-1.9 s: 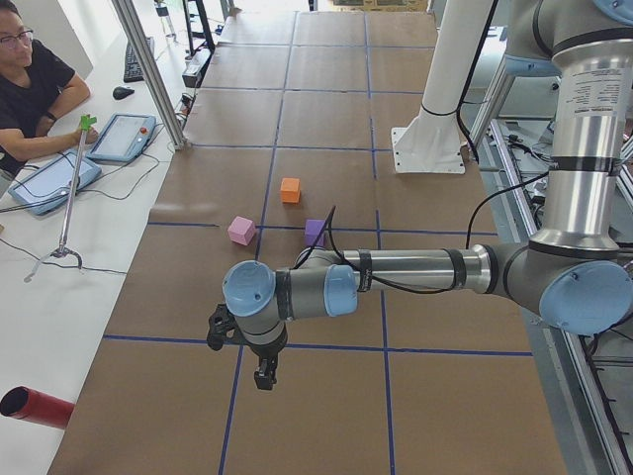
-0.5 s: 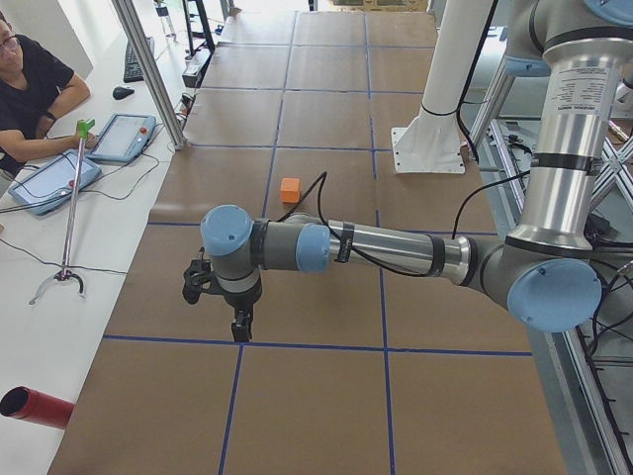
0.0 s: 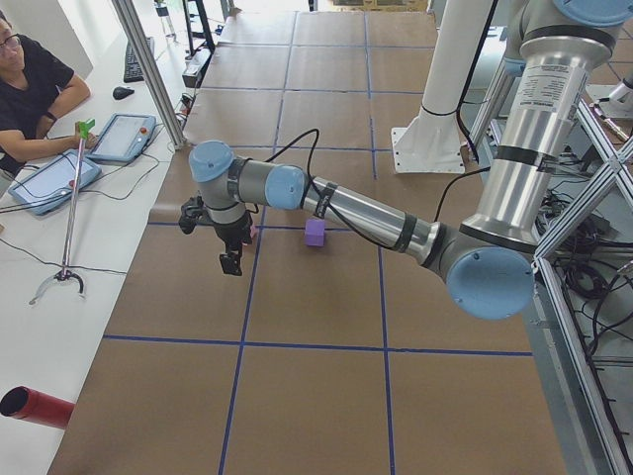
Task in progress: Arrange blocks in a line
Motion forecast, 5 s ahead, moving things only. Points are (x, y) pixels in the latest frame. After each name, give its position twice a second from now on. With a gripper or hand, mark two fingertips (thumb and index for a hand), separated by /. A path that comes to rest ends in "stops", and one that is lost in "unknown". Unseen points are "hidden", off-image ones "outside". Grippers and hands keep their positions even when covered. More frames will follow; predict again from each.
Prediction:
orange block: hidden (290, 190) (290, 190) (290, 190) (290, 190) (290, 190) (290, 190) (290, 190) (289, 190) (288, 189) (272, 193)
robot's left gripper: (238, 273)/(248, 244) (243, 236)/(255, 212) (262, 206)/(269, 185) (278, 195)/(280, 175) (286, 194)/(285, 175) (291, 193)/(290, 175) (289, 197)/(289, 179) (286, 201)/(286, 182) (285, 203)/(285, 185) (284, 197)/(283, 185) (269, 194)/(269, 182)

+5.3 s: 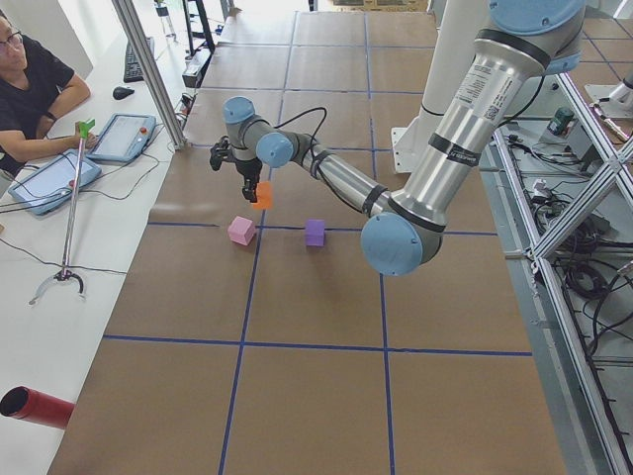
orange block: (261, 196) (265, 212) (269, 220) (273, 228) (276, 234) stops
human hand on the left: (46, 133)/(40, 139) (46, 133)/(40, 139) (46, 133)/(40, 139) (46, 133)/(40, 139) (46, 133)/(40, 139) (46, 133)/(40, 139) (46, 133)/(40, 139) (46, 133)/(40, 139) (44, 124)/(38, 138) (41, 113)/(36, 138) outside
human hand on the right: (86, 132)/(96, 138) (86, 132)/(96, 138) (86, 132)/(96, 138) (86, 132)/(96, 138) (86, 132)/(96, 138) (86, 132)/(96, 138) (86, 132)/(96, 138) (86, 132)/(96, 138) (72, 123)/(82, 131) (55, 112)/(65, 123) outside
robot's left gripper: (255, 202)/(257, 190) (257, 219)/(261, 207) (258, 229)/(260, 216) (266, 236)/(269, 224) (269, 241)/(272, 229) (267, 245)/(273, 223) (256, 236)/(262, 214) (238, 237)/(247, 212) (230, 295)/(239, 263) (275, 369)/(276, 329) (293, 398)/(291, 357)

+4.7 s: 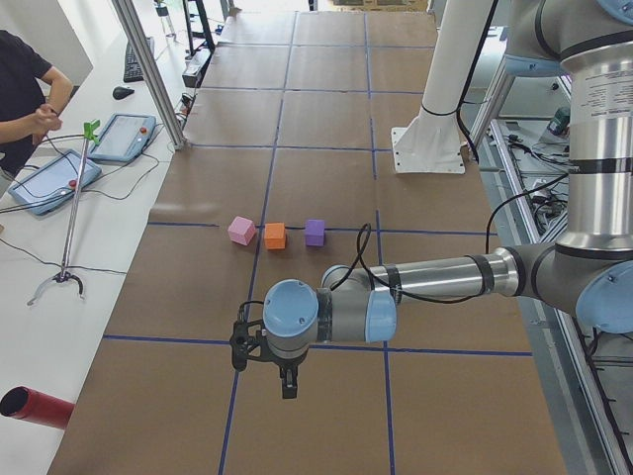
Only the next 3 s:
robot's left gripper: (287, 386)/(287, 345) (289, 398)/(288, 357) (277, 377)/(279, 338) (276, 364)/(280, 326) stops

